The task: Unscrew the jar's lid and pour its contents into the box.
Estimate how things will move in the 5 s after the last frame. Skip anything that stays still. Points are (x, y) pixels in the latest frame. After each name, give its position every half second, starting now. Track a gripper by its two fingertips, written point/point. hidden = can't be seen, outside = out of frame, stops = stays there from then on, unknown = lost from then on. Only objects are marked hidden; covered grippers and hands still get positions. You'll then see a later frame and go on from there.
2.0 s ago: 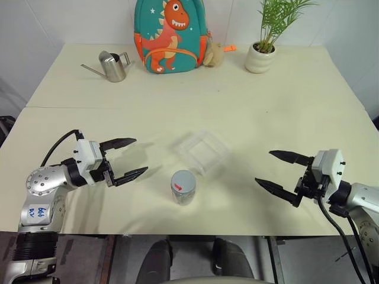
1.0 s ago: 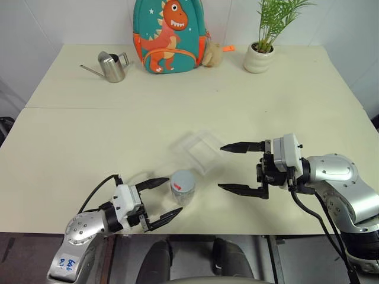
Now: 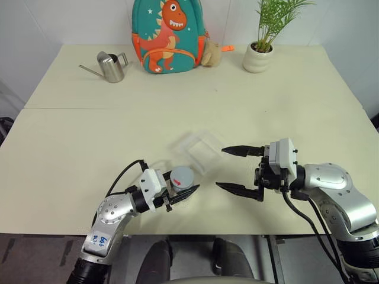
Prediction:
silver can-shaped jar: (183, 185) (178, 180) (170, 171) (172, 169) (173, 168) (174, 171) (168, 165) (169, 157) (173, 153) (174, 150) (171, 147)
gray lid with red arrow: (182, 177) (176, 171) (168, 161) (171, 159) (171, 158) (173, 161) (167, 156) (167, 146) (171, 141) (172, 137) (168, 134)
left gripper: (188, 169)/(200, 185) (185, 165)/(195, 181) (181, 158)/(188, 174) (184, 156)/(189, 173) (186, 154)/(190, 173) (192, 159)/(191, 180) (184, 155)/(184, 174) (183, 145)/(184, 163) (187, 140)/(189, 159) (188, 137)/(190, 155) (185, 133)/(188, 151)
right gripper: (221, 150)/(216, 183) (209, 137)/(202, 169) (174, 130)/(166, 158) (168, 140)/(160, 169) (165, 143)/(162, 169) (162, 149)/(167, 177) (160, 129)/(169, 166) (156, 120)/(156, 155) (151, 120)/(147, 153) (163, 116)/(158, 148) (197, 100)/(190, 129)

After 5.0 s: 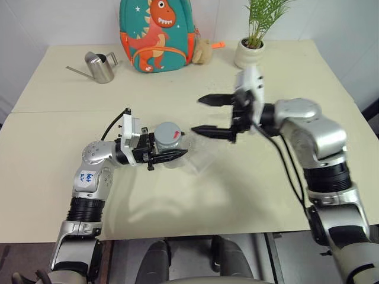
silver can-shaped jar: (171, 147) (171, 147) (171, 147) (171, 147) (171, 147) (171, 147) (171, 147) (171, 148) (171, 149) (168, 146) (157, 140)
gray lid with red arrow: (168, 134) (168, 134) (168, 134) (168, 133) (169, 133) (169, 134) (169, 134) (169, 135) (169, 136) (192, 138) (248, 143)
left gripper: (185, 133)/(188, 151) (185, 133)/(188, 151) (185, 134)/(188, 151) (185, 133)/(188, 150) (185, 133)/(189, 150) (186, 134)/(189, 151) (186, 134)/(189, 152) (186, 135)/(189, 153) (186, 135)/(189, 153) (182, 132)/(186, 150) (172, 127)/(176, 143)
right gripper: (197, 100)/(190, 129) (183, 104)/(176, 134) (169, 108)/(162, 139) (170, 110)/(166, 141) (170, 112)/(165, 142) (170, 114)/(165, 144) (184, 110)/(178, 139) (178, 115)/(175, 146) (168, 121)/(165, 147) (186, 128)/(184, 146) (242, 137)/(238, 147)

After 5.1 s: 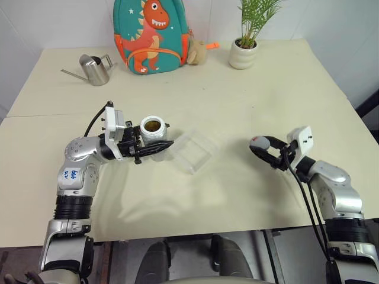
silver can-shaped jar: (155, 139) (158, 135) (168, 117) (178, 108) (195, 104) (201, 101) (185, 101) (131, 96) (82, 127) (75, 132) (75, 133)
gray lid with red arrow: (259, 144) (261, 151) (261, 151) (267, 153) (267, 153) (266, 153) (265, 152) (262, 150) stops
small brown bean: hidden hidden hidden hidden hidden (198, 157) (193, 161) stops
left gripper: (169, 125)/(174, 142) (172, 122)/(176, 138) (179, 107)/(185, 122) (189, 98)/(193, 110) (209, 102)/(215, 104) (214, 106)/(221, 108) (196, 102)/(204, 106) (126, 85)/(144, 97) (72, 115)/(96, 118) (60, 122)/(94, 127) (74, 144)/(95, 159)
right gripper: (253, 139)/(249, 147) (265, 139)/(250, 154) (242, 127)/(232, 154) (248, 136)/(236, 160) (248, 134)/(234, 157) (246, 132)/(231, 154) (244, 130)/(230, 153) (239, 131)/(227, 155) (236, 132)/(226, 157) (233, 133)/(224, 159) (230, 126)/(223, 156)

